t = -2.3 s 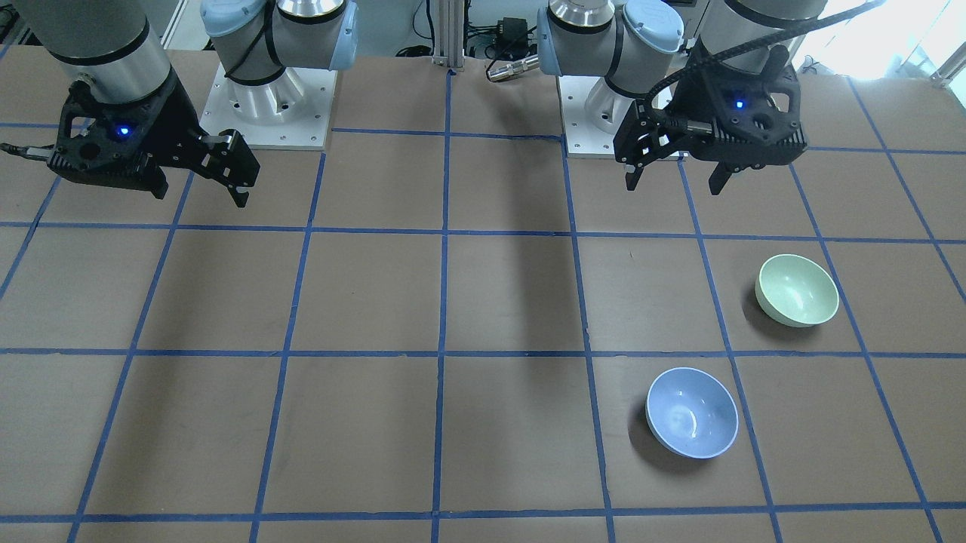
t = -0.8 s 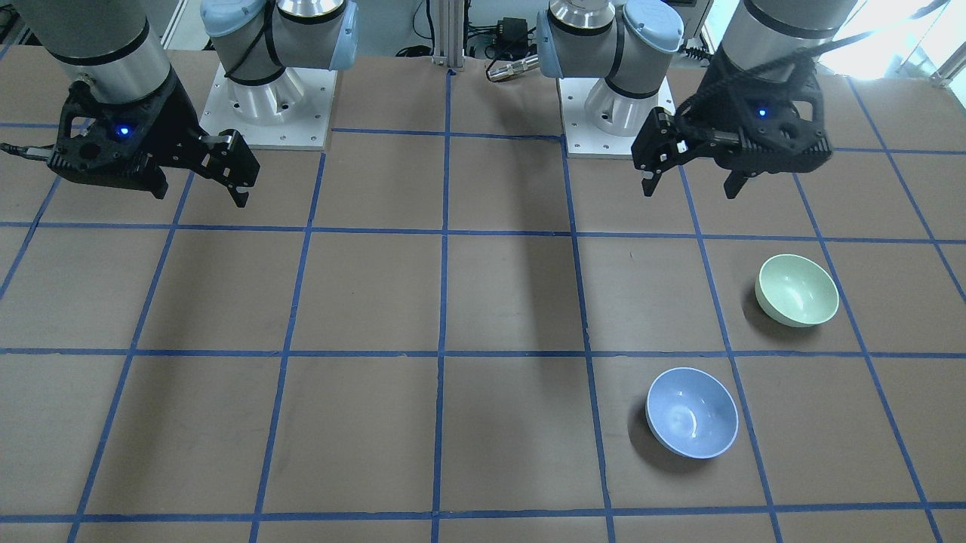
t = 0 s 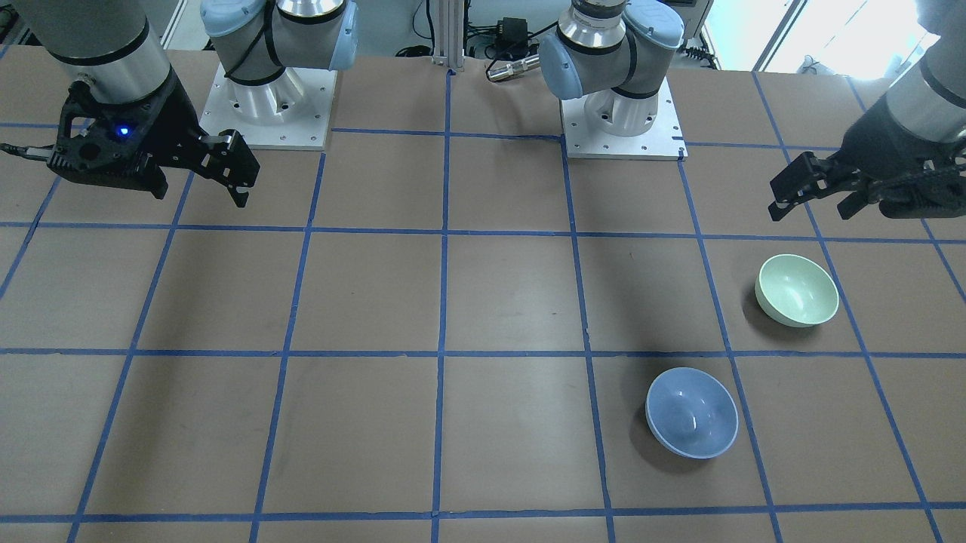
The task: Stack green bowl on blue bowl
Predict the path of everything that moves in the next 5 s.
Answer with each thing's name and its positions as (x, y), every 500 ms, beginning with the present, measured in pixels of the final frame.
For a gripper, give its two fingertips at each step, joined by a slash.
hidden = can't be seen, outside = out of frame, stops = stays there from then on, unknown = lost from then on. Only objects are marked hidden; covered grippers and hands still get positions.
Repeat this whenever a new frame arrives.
robot's left gripper: (838, 215)/(775, 217) (880, 237)/(823, 235) (877, 261)/(827, 258) (867, 282)/(821, 277) (846, 294)/(803, 288) (834, 298)/(792, 291) (829, 300)/(789, 292) (815, 300)/(794, 297) (809, 300)/(800, 299) (811, 301)/(803, 299) (820, 298)/(814, 297)

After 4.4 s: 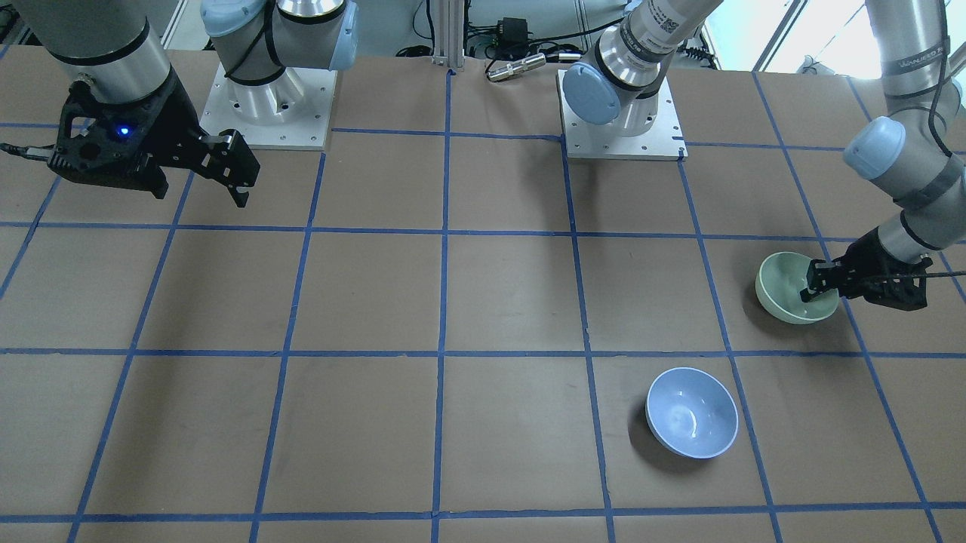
green bowl: (798, 288) (807, 284) (816, 281) (811, 296) (794, 328) (777, 358) (747, 374) (717, 389) (705, 395) stops
robot's left gripper: (810, 301)/(802, 299) (817, 298)/(811, 297) (829, 293)/(826, 292) (853, 293)/(850, 293) (853, 324)/(850, 324) (793, 360)/(790, 360) (750, 385)/(747, 385) (728, 395)/(725, 395) stops

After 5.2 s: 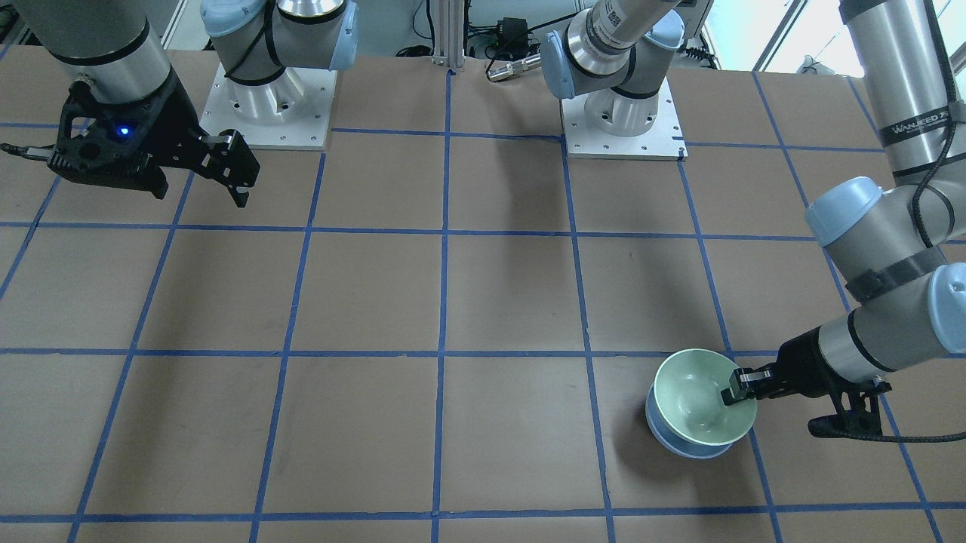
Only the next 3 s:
robot's left gripper: (729, 399)/(722, 399) (755, 395)/(718, 396) (776, 362)/(724, 364) (753, 301)/(687, 298) (707, 221)/(633, 216) (701, 191)/(625, 188) (705, 187)/(629, 183)

